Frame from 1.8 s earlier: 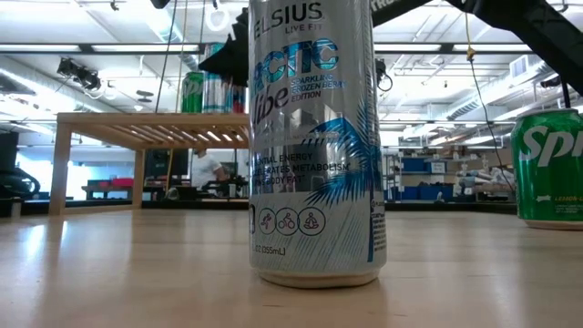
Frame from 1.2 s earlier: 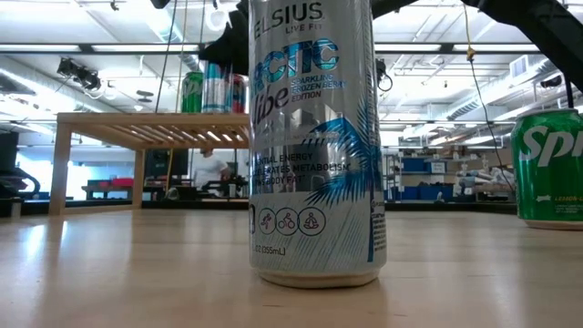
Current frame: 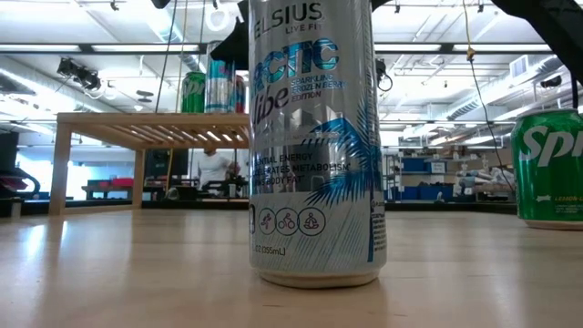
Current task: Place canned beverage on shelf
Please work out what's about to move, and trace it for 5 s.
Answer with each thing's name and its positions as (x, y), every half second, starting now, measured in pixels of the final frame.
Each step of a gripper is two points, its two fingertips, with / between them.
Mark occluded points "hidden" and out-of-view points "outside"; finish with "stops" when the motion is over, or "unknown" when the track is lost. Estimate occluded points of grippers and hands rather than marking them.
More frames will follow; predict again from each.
slim blue and silver can: (220, 78) (211, 69) (202, 60) (201, 71) (201, 78) stops
robot's left gripper: outside outside outside outside outside outside outside outside (185, 1)/outside (166, 24)/outside (170, 37)/(156, 5)
robot's right gripper: (212, 53)/(221, 64) (201, 32)/(213, 44) (200, 22)/(215, 36) (196, 43)/(211, 56) (196, 49)/(210, 62) (193, 44)/(207, 58) (191, 37)/(208, 53) (222, 10)/(235, 31) outside outside outside

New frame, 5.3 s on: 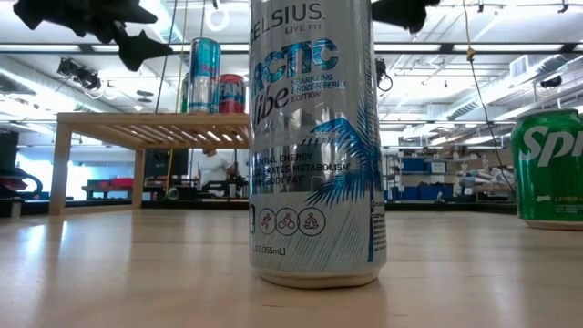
robot's left gripper: (172, 52)/(157, 22) (180, 65)/(169, 40) (183, 76)/(179, 55) (183, 75)/(178, 57) (184, 73)/(179, 55) (184, 74)/(184, 58) (183, 78)/(186, 65) (186, 77)/(187, 60) (187, 72)/(185, 54) stops
robot's right gripper: outside/(356, 14) outside/(368, 26) (380, 33)/(377, 62) (388, 56)/(384, 82) stops

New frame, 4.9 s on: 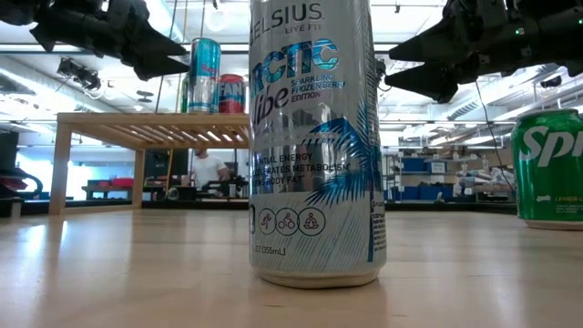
slim blue and silver can: (203, 78) (203, 78) (203, 78) (203, 78) (203, 78) (203, 78) (200, 77) (190, 75) (175, 74) (164, 74) (158, 76)
robot's left gripper: (188, 68)/(186, 52) (189, 66)/(186, 48) (196, 70)/(193, 51) (215, 77)/(212, 57) (219, 80)/(218, 61) (218, 85)/(217, 68) (217, 82)/(216, 69) (204, 78)/(202, 64) (185, 82)/(189, 70) (171, 74)/(178, 65) (163, 81)/(173, 75)

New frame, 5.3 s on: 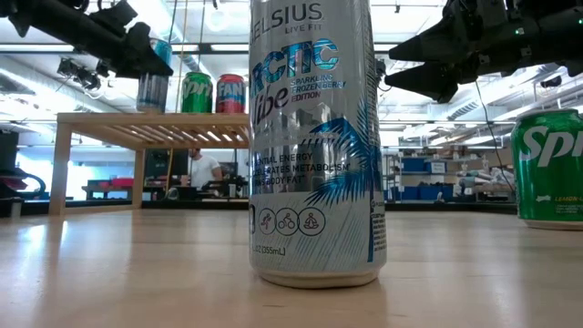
slim blue and silver can: (155, 77) (154, 80) (154, 83) (153, 87) stops
robot's left gripper: (162, 77)/(173, 72) (153, 84)/(168, 79) (155, 91)/(172, 89) (153, 94)/(171, 92) (152, 94)/(172, 92) (154, 90)/(174, 87) (156, 78)/(176, 75) (164, 55)/(182, 49) (188, 7)/outside outside (181, 24)/(189, 10)

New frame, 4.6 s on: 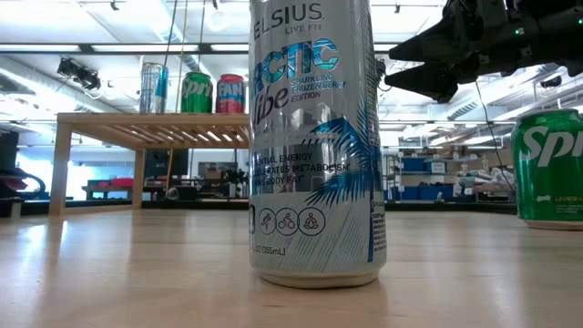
robot's left gripper: outside (180, 31)/(190, 21) (178, 34)/(192, 30) (165, 38)/(181, 35) (162, 46)/(179, 43) (161, 47)/(179, 43) (156, 49)/(175, 45) (154, 66)/(180, 64) (144, 74)/(170, 74) (146, 76)/(170, 74) (146, 76)/(165, 75)
robot's right gripper: (388, 56)/(384, 82) (386, 55)/(382, 81) (387, 48)/(383, 83) (391, 44)/(385, 85) (397, 36)/(386, 82) stops

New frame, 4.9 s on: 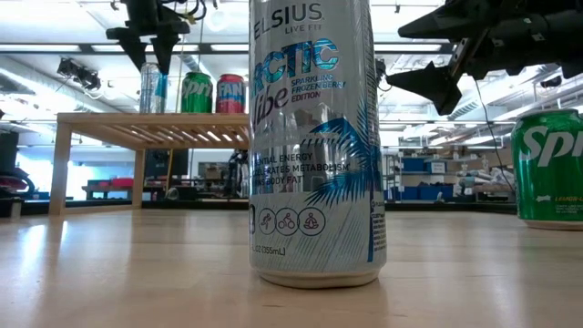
robot's left gripper: (147, 76)/(166, 75) (145, 77)/(161, 75) (148, 77)/(157, 76) (154, 77)/(158, 75) (161, 76)/(162, 71) (153, 76)/(154, 71) (147, 76)/(147, 71) (151, 75)/(146, 71) (153, 76)/(145, 72) (153, 75)/(143, 72) (157, 76)/(149, 73)

